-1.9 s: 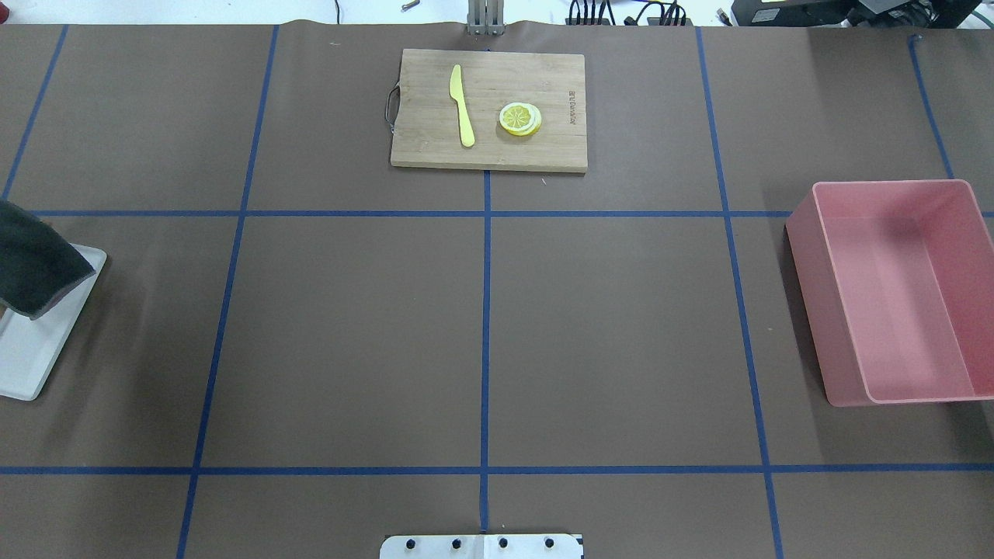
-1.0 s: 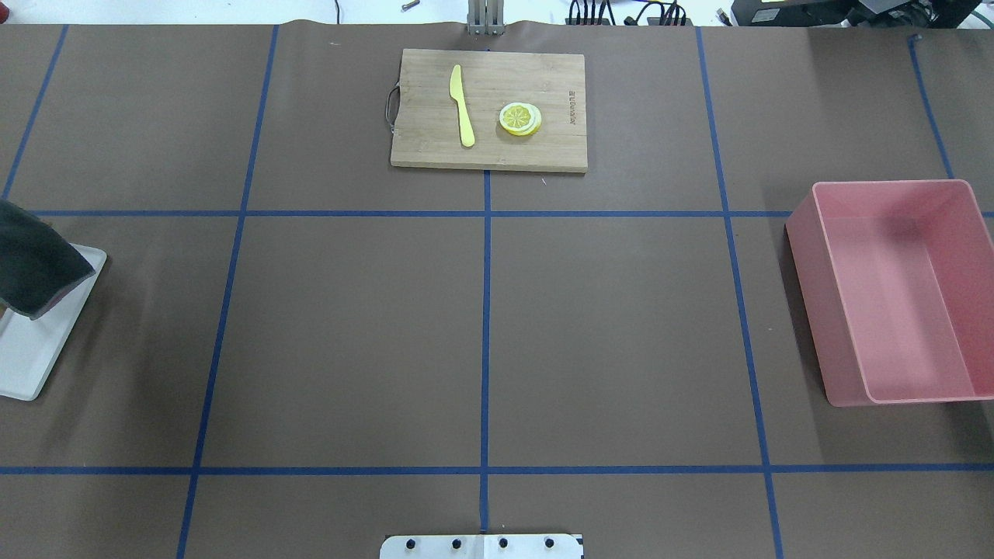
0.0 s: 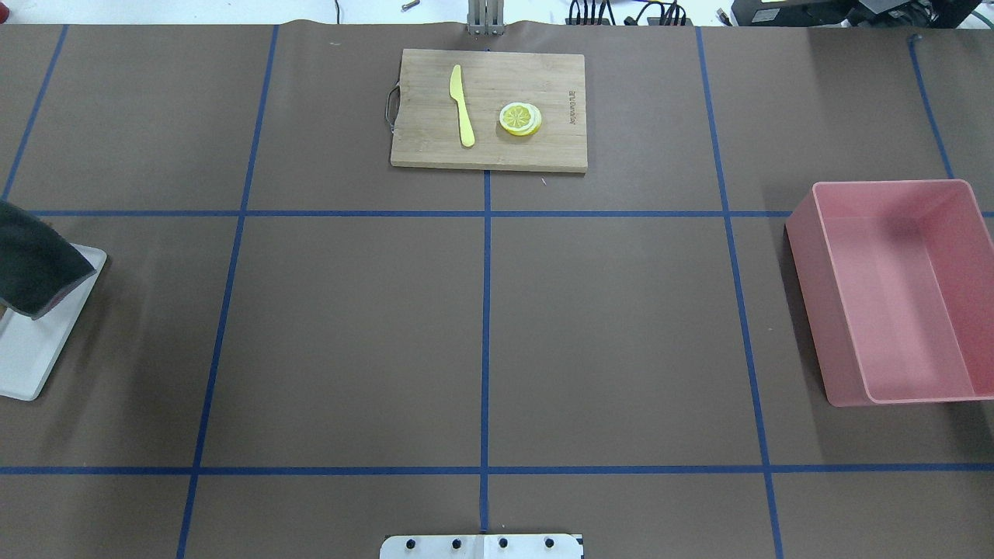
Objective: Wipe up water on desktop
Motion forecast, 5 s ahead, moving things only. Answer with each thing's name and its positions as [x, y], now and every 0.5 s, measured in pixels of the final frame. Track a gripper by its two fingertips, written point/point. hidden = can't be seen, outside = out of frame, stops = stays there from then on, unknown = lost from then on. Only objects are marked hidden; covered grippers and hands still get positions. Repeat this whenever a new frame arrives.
dark gray cloth: [34, 259] [34, 259] [36, 251] [48, 223] [72, 189] [111, 170] [162, 155] [264, 152] [366, 149] [450, 143] [501, 135]
robot's left gripper: outside outside outside [3, 196]/[4, 196] [25, 160]/[26, 160] [62, 135]/[63, 135] [110, 125]/[112, 124] [180, 106]/[181, 105] [307, 109]/[308, 108] [446, 114]/[447, 112] [491, 87]/[492, 85]
robot's right gripper: outside outside outside outside outside outside [928, 144]/[978, 126] [796, 146]/[848, 138] [664, 156]/[719, 152] [567, 170]/[627, 166] [536, 195]/[596, 189]

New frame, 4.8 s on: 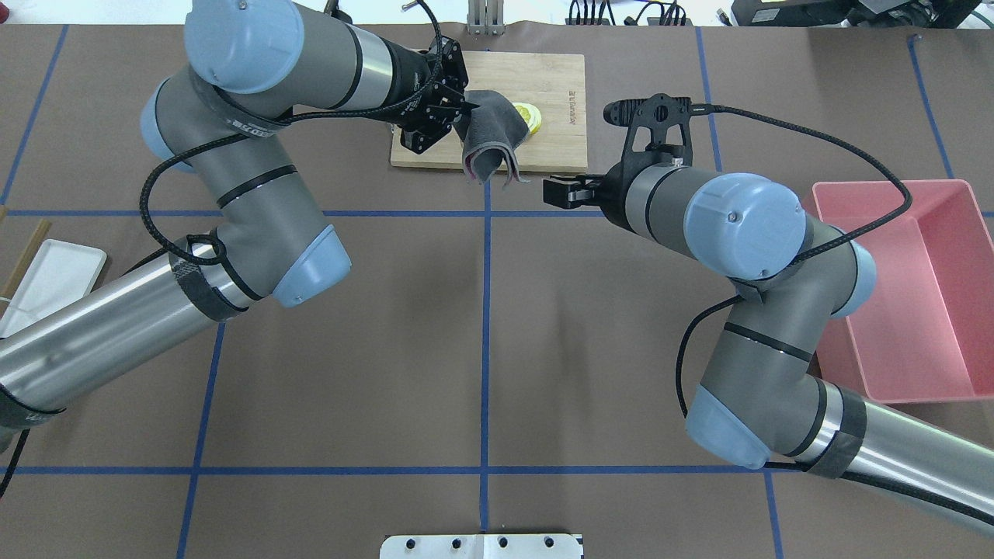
dark gray cloth: [491, 135] [524, 134] [544, 138] [528, 152] [520, 157] [514, 157] [508, 159] [503, 163] [522, 180] [541, 198] [559, 214]
robot's left gripper: [482, 96]/[482, 94] [507, 88]/[507, 86] [517, 110]/[518, 109] [500, 129]/[501, 128] [496, 133]/[496, 131] [485, 132]/[486, 130] [470, 133]/[471, 131] [464, 135]/[465, 132] [440, 151]/[454, 118] [326, 125]/[364, 66] [182, 45]/[239, 29]
robot's right gripper: [543, 191]/[603, 185] [528, 196]/[589, 190] [529, 194]/[586, 187] [553, 189]/[563, 187] [558, 187]/[559, 187] stops

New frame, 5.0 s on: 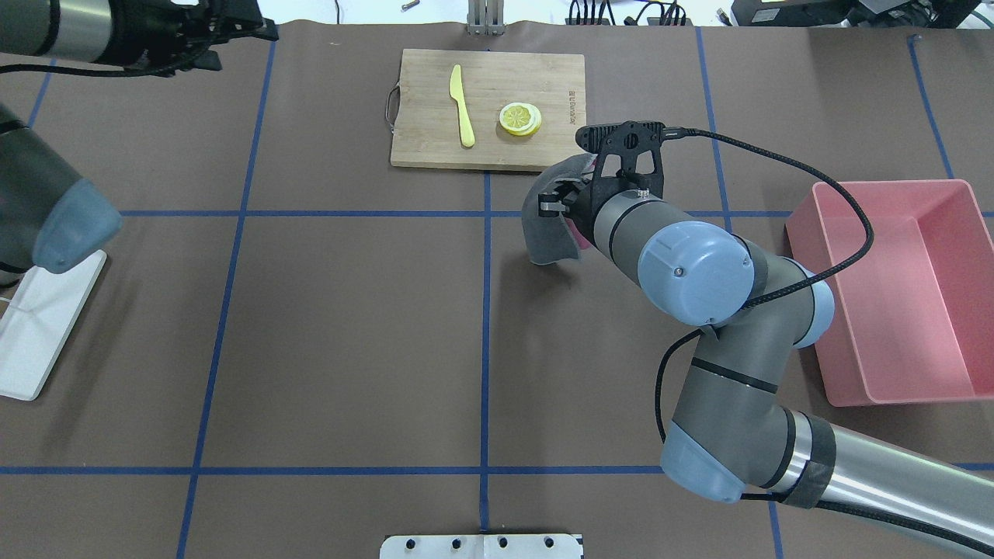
dark gray cloth: [559, 214] [558, 218] [558, 222] [562, 227] [570, 235] [617, 239] [670, 242] [704, 244] hidden hidden [626, 311]
robot's left gripper: [187, 47]/[243, 28] [25, 22]/[94, 49] outside outside outside outside outside outside outside stops
robot's right gripper: [561, 184]/[562, 183] [563, 184]/[565, 184] [566, 185]/[567, 185] [568, 184]/[569, 184] [603, 200]/[604, 200] [694, 230]/[695, 230] [796, 225]/[798, 224] [676, 217]/[677, 217] [564, 249]/[565, 249] [541, 262]/[543, 262] [640, 316]/[641, 316]

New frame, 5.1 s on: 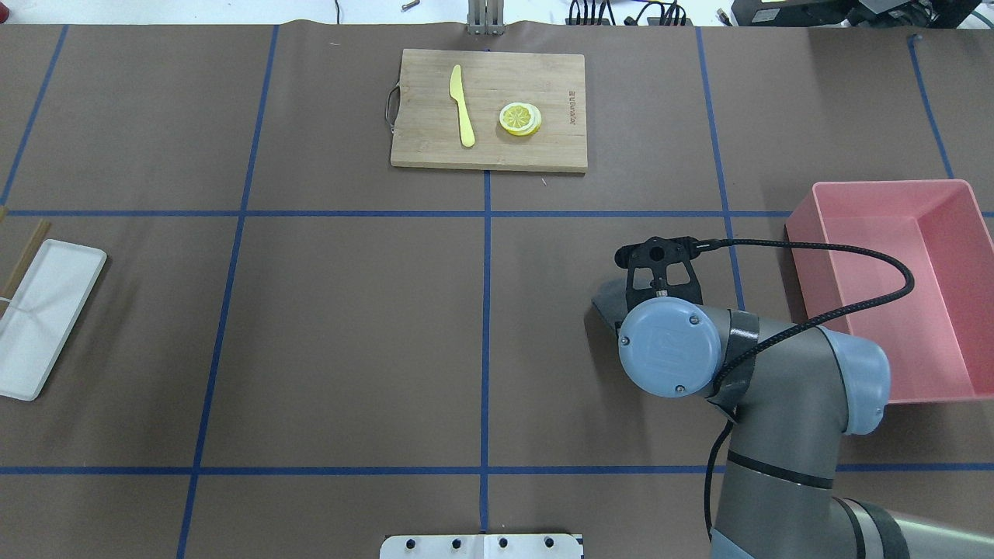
dark gray cloth: [626, 311] hidden hidden hidden [554, 259] [610, 225] [766, 189] [901, 208] [937, 241] [905, 261] [884, 275]
robot's right gripper: [665, 325]/[667, 325] [747, 361]/[748, 360] [643, 357]/[644, 357] [545, 330]/[546, 330] [547, 269]/[548, 269] [641, 194]/[643, 194] [810, 145]/[812, 145] [985, 161]/[987, 161] outside outside outside

